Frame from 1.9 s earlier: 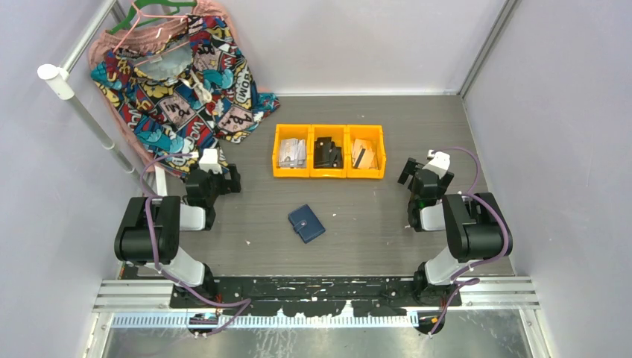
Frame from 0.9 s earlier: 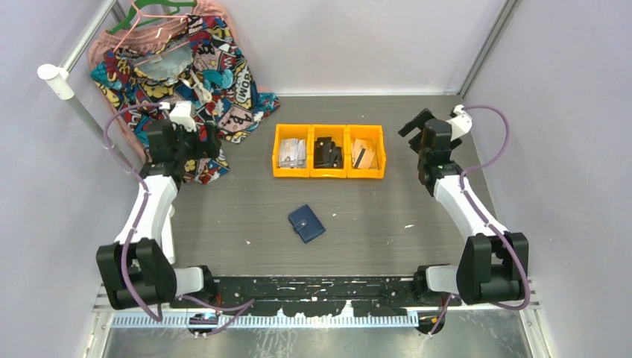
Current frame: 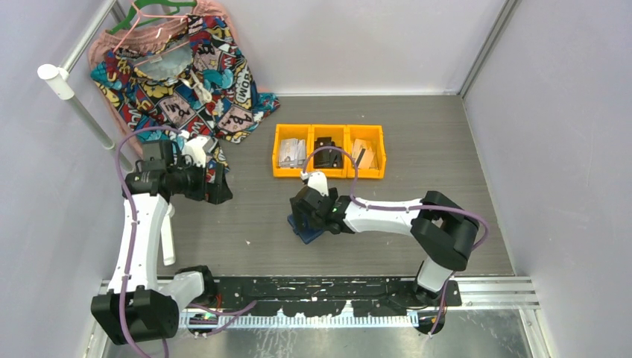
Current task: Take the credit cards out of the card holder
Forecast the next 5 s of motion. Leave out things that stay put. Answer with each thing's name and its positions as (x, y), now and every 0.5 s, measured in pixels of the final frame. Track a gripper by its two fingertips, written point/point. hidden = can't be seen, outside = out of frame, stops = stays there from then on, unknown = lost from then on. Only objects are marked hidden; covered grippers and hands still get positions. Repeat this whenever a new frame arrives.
blue card holder: (306, 223) (304, 224) (303, 227) (298, 223) (288, 214) (269, 196) (256, 186) (252, 188) stops
robot's left gripper: (206, 188)/(232, 195) (208, 195)/(233, 203) (213, 197)/(236, 206) (215, 197)/(237, 205) (223, 193)/(244, 194) (240, 195)/(252, 187) (245, 192)/(253, 186) (248, 185)/(249, 184) (241, 184)/(243, 183) stops
robot's right gripper: (302, 221)/(328, 214) (296, 230)/(321, 221) (298, 239)/(322, 228) (298, 242)/(317, 230) (289, 226)/(306, 216) (260, 209)/(278, 197) (251, 208)/(269, 196) (248, 210)/(267, 196) (249, 187)/(271, 181) (235, 193)/(251, 193) (234, 180)/(244, 183)

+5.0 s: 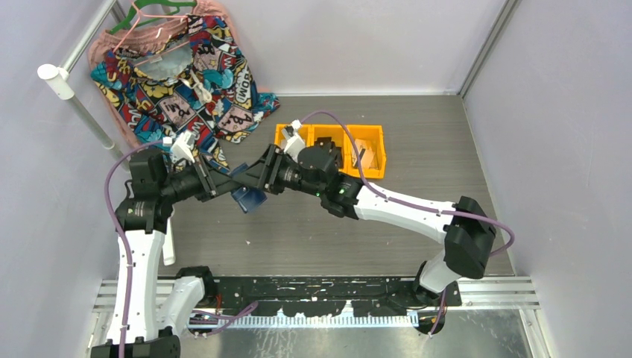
blue card holder: (247, 188) (249, 187) (250, 187) (247, 185) (246, 183) (242, 177) (237, 173) (236, 175) (238, 178) (248, 179) (255, 182)
robot's left gripper: (240, 183)/(242, 183) (238, 178)/(240, 177) (241, 182)/(243, 181) (240, 180)/(242, 179) (240, 178)/(242, 177) (237, 174)/(239, 172) (230, 166)/(232, 165) (229, 171)/(231, 169) (226, 174)/(228, 172) (237, 173)/(238, 172) (247, 177)/(248, 177)
robot's right gripper: (234, 179)/(243, 183) (236, 171)/(236, 172) (231, 173)/(231, 173) (236, 190)/(247, 192) (247, 187)/(257, 189) (240, 178)/(245, 182) (237, 171)/(237, 172) (237, 177)/(237, 177) (226, 187)/(226, 187) (242, 180)/(255, 178) (260, 186)/(274, 184)

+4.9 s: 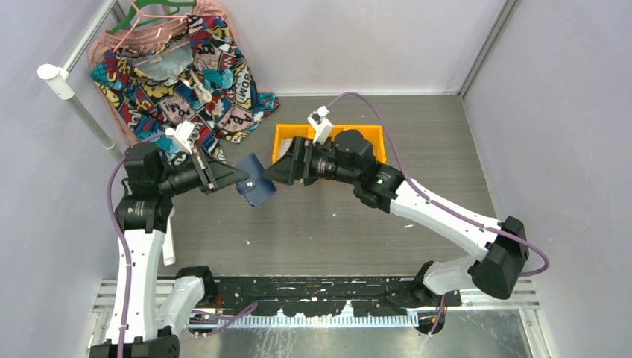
blue card holder: (255, 180) (256, 186) (258, 188) (258, 189) (261, 193) (255, 207) (239, 197) (228, 197) (226, 204) (239, 206) (246, 210)
robot's left gripper: (246, 175)/(247, 174) (247, 182)/(248, 182) (244, 188)/(251, 188) (243, 197)/(247, 197) (244, 203)/(245, 204) (240, 198)/(241, 199) (224, 184)/(226, 185) (215, 179)/(217, 179) (212, 178)/(214, 178) (214, 184)/(238, 192) (224, 191)/(241, 205)
robot's right gripper: (263, 175)/(279, 173) (261, 189)/(264, 189) (264, 189)/(267, 189) (266, 190)/(269, 189) (265, 193)/(268, 192) (258, 190)/(275, 186) (253, 201)/(275, 188) (224, 217)/(249, 191) (230, 196)/(230, 195) (262, 177)/(263, 177) (256, 202)/(256, 201)

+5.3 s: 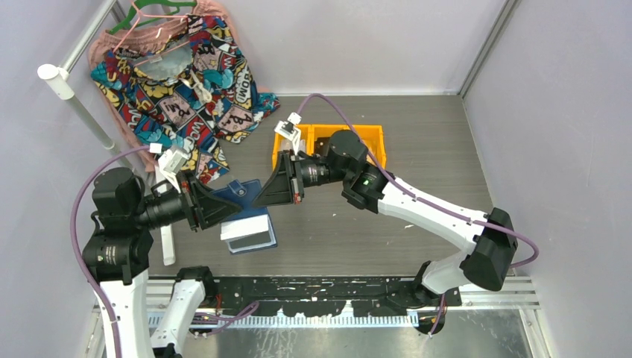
blue card holder: (243, 216) (241, 201) (240, 192) (241, 188) (241, 189) (243, 192) (246, 196) (245, 198) (246, 203) (248, 213) (247, 222)
robot's left gripper: (240, 201)/(242, 204) (237, 186)/(237, 186) (236, 177)/(236, 177) (236, 173)/(236, 173) (237, 174)/(237, 174) (236, 176)/(237, 176) (219, 181)/(234, 186) (221, 197)/(236, 208) (232, 203)/(233, 204) (237, 214)/(238, 215) (237, 221)/(238, 222)
robot's right gripper: (251, 205)/(251, 205) (258, 213)/(257, 206) (259, 209)/(260, 206) (255, 195)/(257, 192) (245, 183)/(248, 179) (245, 180)/(245, 179) (246, 181)/(246, 180) (247, 185)/(248, 185) (240, 198)/(242, 196) (247, 206)/(251, 199) (246, 224)/(253, 205)

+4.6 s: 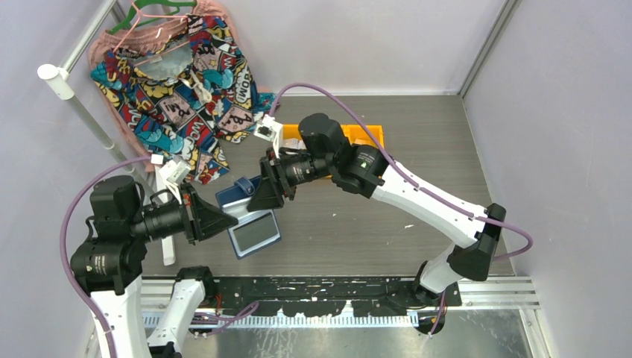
blue card holder: (247, 217) (248, 224) (248, 219) (245, 186) (246, 180) (248, 183) (247, 185) (243, 190) (241, 195) (247, 197) (248, 194)
robot's left gripper: (237, 217)/(238, 217) (237, 224)/(238, 224) (231, 218)/(245, 236) (238, 214)/(247, 223) (242, 203)/(243, 204) (240, 197)/(243, 197) (242, 195)/(243, 195) (229, 193)/(233, 193) (232, 202)/(235, 203) (240, 205)/(242, 206) (246, 204)/(247, 205)
robot's right gripper: (248, 208)/(252, 200) (247, 227)/(253, 209) (246, 213)/(247, 211) (252, 178)/(253, 177) (256, 177)/(257, 177) (258, 177)/(258, 177) (257, 179)/(258, 179) (273, 148)/(284, 153) (236, 193)/(244, 196) (242, 197)/(248, 199) (247, 194)/(251, 195)

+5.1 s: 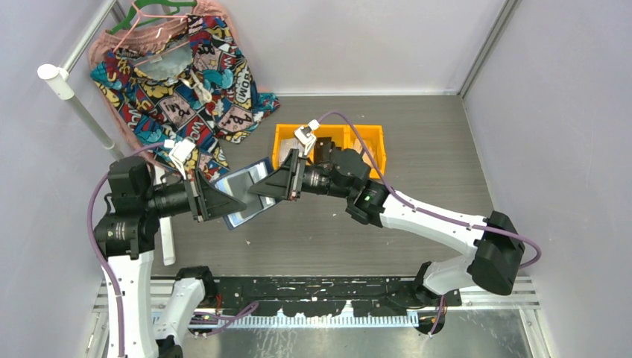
blue card holder: (247, 193) (248, 192) (249, 209) (255, 209) (256, 206) (257, 205) (259, 206) (260, 203) stops
robot's left gripper: (246, 203)/(246, 204) (245, 202)/(245, 203) (245, 203)/(247, 206) (247, 208)/(246, 210) (247, 208)/(247, 208) (247, 208)/(247, 208) (247, 210)/(246, 212) (248, 215)/(247, 217) (248, 210)/(248, 211) stops
robot's right gripper: (249, 191)/(252, 193) (252, 191)/(253, 191) (250, 205)/(250, 205) (262, 203)/(262, 203) (263, 201)/(262, 201) (262, 198)/(262, 198) (264, 198)/(264, 198) (264, 195)/(264, 195) stops

